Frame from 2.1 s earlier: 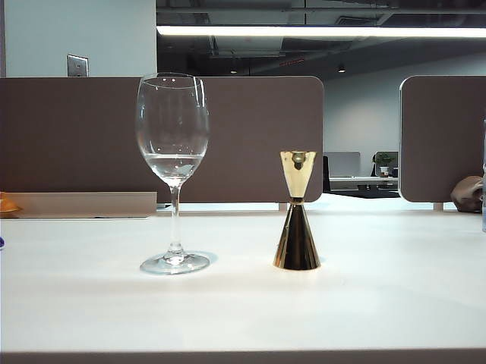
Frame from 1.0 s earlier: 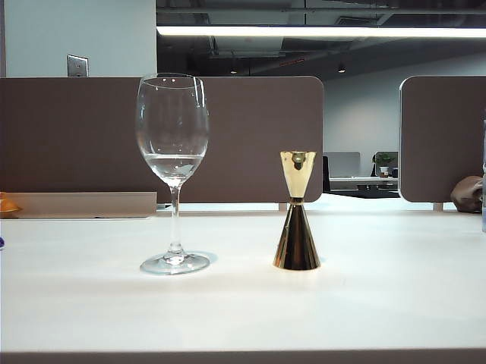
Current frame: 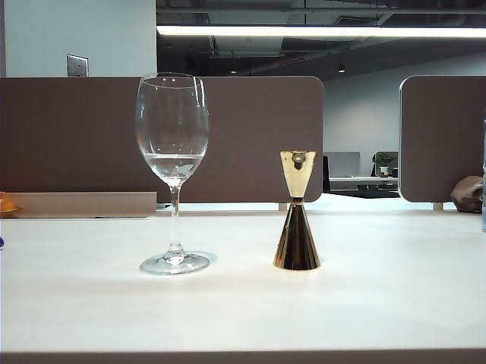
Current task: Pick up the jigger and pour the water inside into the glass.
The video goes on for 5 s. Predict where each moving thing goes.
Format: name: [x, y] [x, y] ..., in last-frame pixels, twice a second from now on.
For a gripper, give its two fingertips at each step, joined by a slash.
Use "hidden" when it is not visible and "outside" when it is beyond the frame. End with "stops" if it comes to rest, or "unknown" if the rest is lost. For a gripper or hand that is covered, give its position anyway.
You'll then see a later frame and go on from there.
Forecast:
robot's right gripper: outside outside outside outside [442, 120]/[448, 123] [364, 147]/[377, 149] [337, 182]/[353, 185] [319, 198]/[341, 201] [300, 199]/[321, 203] [283, 200]/[304, 203] [279, 209]/[300, 211]

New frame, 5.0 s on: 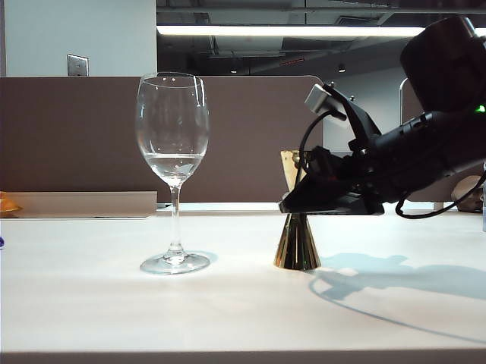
gold metal jigger: [297, 211] [297, 211] [296, 207] [296, 207] [305, 184] [298, 105] [273, 60] [249, 60] [240, 71] [238, 84] [231, 79]
robot's right gripper: [279, 209]/[299, 211] [272, 201]/[291, 204] [276, 204]/[284, 205] [277, 203]/[283, 204] [284, 179]/[290, 180] [281, 97]/[287, 98] [251, 54]/[257, 55] [219, 59]/[225, 59] [213, 83]/[218, 82] [219, 91]/[223, 87] [211, 85]/[214, 80]

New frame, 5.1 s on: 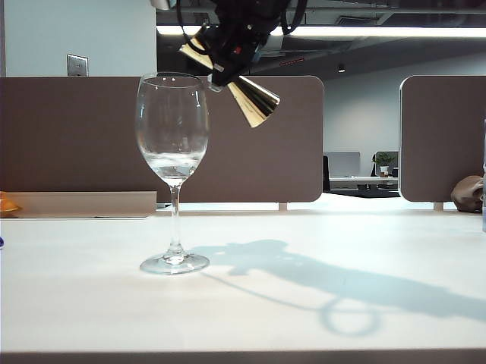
gold metal jigger: [230, 78] [235, 75] [235, 66] [233, 58] [231, 47] [257, 45] [294, 60] [316, 117] [314, 177] [311, 206] [305, 208]
robot's right gripper: [210, 85]/[212, 81] [218, 87]/[220, 82] [218, 73]/[219, 66] [218, 69]/[216, 62] [214, 59]/[212, 52] [214, 49]/[216, 43] [284, 58]/[290, 56] [303, 125]/[310, 125] [290, 180]/[296, 180] [288, 202]/[294, 202] [282, 207]/[294, 207]

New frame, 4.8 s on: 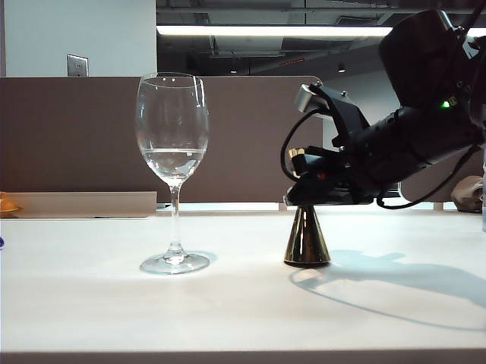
robot's right gripper: [283, 203]/[293, 203] [280, 209]/[303, 211] [343, 179]/[367, 181] [428, 135]/[429, 135] outside outside outside outside stops

